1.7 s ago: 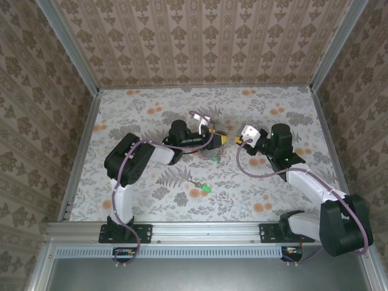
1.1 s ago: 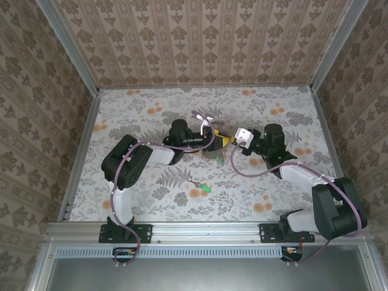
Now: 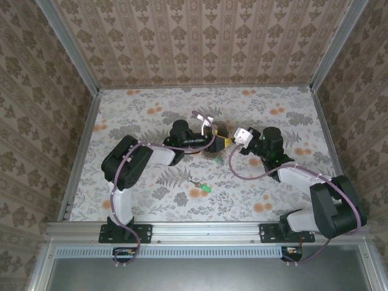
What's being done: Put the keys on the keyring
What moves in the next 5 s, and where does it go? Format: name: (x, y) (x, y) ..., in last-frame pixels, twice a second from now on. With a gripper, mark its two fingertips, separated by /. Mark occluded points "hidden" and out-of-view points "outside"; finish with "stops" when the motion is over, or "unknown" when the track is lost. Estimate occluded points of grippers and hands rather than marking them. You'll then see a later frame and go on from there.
large metal keyring with tagged keys: (216, 141) (209, 147) (207, 146) (209, 144) (210, 142) (212, 142) (214, 141) (214, 138) (213, 138) (216, 139) (218, 139)
robot's left gripper: (225, 135)/(230, 141) (217, 141)/(227, 140) (217, 139)/(228, 137) (217, 134)/(228, 130) (219, 133)/(227, 130) (218, 136)/(228, 132) (221, 136)/(230, 131) (222, 132)/(229, 129) (221, 131)/(230, 128) (223, 131)/(231, 128) (216, 130)/(230, 128)
robot's right gripper: (232, 133)/(232, 132) (235, 134)/(235, 134) (242, 123)/(250, 124) (223, 133)/(227, 141) (218, 132)/(219, 134) (220, 135)/(220, 135) (224, 134)/(225, 134) (225, 130)/(225, 131) (225, 130)/(226, 130) (228, 130)/(229, 130) (229, 132)/(229, 132)

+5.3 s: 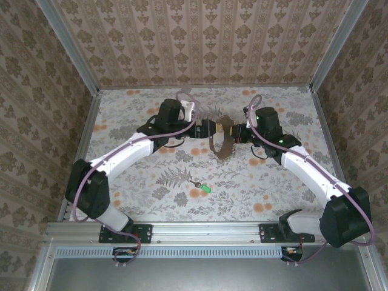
large metal keyring with tagged keys: (222, 138) (223, 141) (217, 153) (215, 158) (215, 157) (214, 156) (214, 155) (214, 154) (216, 152) (218, 151) (219, 148)
robot's left gripper: (202, 128)/(217, 128) (172, 122)/(187, 127) (193, 132)/(198, 146) (206, 141)/(207, 154) (209, 143)/(209, 159) (209, 147)/(210, 158) (208, 148)/(209, 158) (208, 151)/(209, 154) stops
robot's right gripper: (232, 130)/(233, 130) (228, 132)/(229, 131) (220, 149)/(220, 148) (218, 154)/(217, 153) (218, 153)/(218, 152) (218, 151)/(218, 150) (217, 149)/(217, 147) (216, 149)/(216, 147) (218, 153)/(218, 146) (223, 156)/(223, 146) (223, 145)/(227, 141)

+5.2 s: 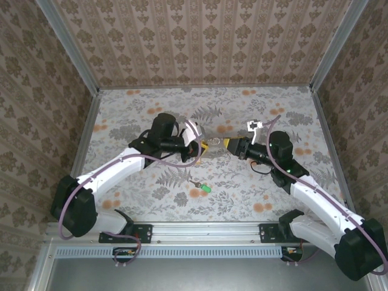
large metal keyring with tagged keys: (219, 146) (221, 142) (221, 142) (221, 142) (222, 140) (219, 137) (216, 136) (217, 138) (217, 142) (217, 145) (217, 146)
robot's left gripper: (208, 147)/(208, 148) (212, 142)/(212, 142) (213, 142)/(213, 142) (213, 141)/(213, 141) (214, 140)/(214, 141) (211, 141)/(212, 141) (206, 135)/(206, 136) (206, 139)/(207, 140) (205, 147)/(205, 148) stops
robot's right gripper: (224, 141)/(226, 140) (220, 137)/(222, 139) (220, 135)/(221, 136) (220, 133)/(221, 134) (221, 134)/(222, 135) (229, 135)/(231, 137) (247, 130)/(250, 135) (244, 130)/(246, 135) (242, 137)/(243, 141) (241, 138)/(242, 142) (239, 138)/(240, 141)

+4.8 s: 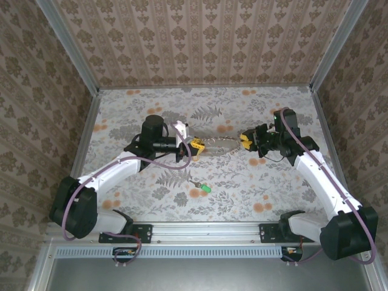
large metal keyring with tagged keys: (217, 146) (217, 145) (217, 144) (217, 143) (217, 144) (220, 144) (223, 145) (226, 146) (226, 148) (229, 149) (236, 148)
robot's left gripper: (204, 147)/(204, 147) (204, 146)/(204, 147) (203, 144)/(203, 145) (203, 144)/(203, 144) (204, 144)/(204, 145) (205, 143)/(205, 144) (210, 147)/(210, 147) (213, 147)/(213, 148) (213, 149)/(213, 150) (212, 150)/(214, 154) (212, 140)/(216, 150)

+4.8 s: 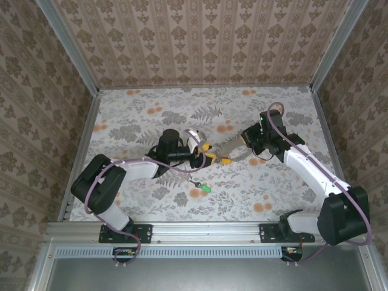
large metal keyring with tagged keys: (234, 149) (239, 146) (231, 151) (228, 151) (225, 147) (222, 150) (219, 153) (218, 154) (219, 151) stops
robot's left gripper: (211, 148)/(216, 157) (213, 128)/(217, 139) (216, 131)/(217, 143) (216, 133)/(217, 144) (221, 134)/(221, 140) (223, 138)/(223, 141) (221, 143)/(221, 143) (218, 142)/(218, 142) (219, 140)/(219, 140) (220, 138)/(220, 138) (219, 140)/(219, 144)
robot's right gripper: (242, 137)/(242, 138) (240, 134)/(240, 135) (233, 138)/(233, 138) (230, 138)/(230, 138) (227, 137)/(227, 137) (224, 139)/(225, 138) (226, 145)/(229, 136) (224, 150)/(226, 144) (222, 143)/(223, 139) (222, 139)/(223, 138) (225, 144)/(225, 144)

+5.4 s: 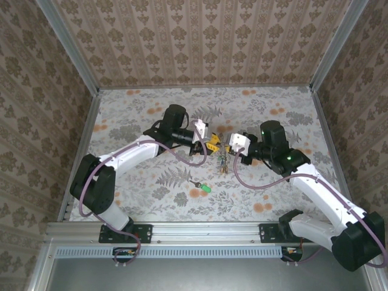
large metal keyring with tagged keys: (223, 153) (224, 155) (223, 160) (221, 158) (221, 158) (221, 158) (221, 159) stops
robot's left gripper: (220, 144)/(219, 150) (222, 148)/(222, 149) (219, 154)/(219, 154) (219, 152)/(219, 152) (220, 152)/(220, 152) (220, 150)/(219, 155) (219, 149)/(217, 157) (221, 154)/(221, 155) (220, 158)/(220, 158) (218, 155)/(218, 155) (220, 154)/(220, 154)
robot's right gripper: (226, 147)/(226, 147) (225, 148)/(225, 147) (225, 151)/(226, 148) (223, 154)/(225, 148) (223, 154)/(224, 149) (223, 152)/(223, 151) (223, 153)/(223, 152) (223, 154)/(223, 153) (225, 154)/(226, 149) (225, 161)/(226, 154) (222, 156)/(223, 150)

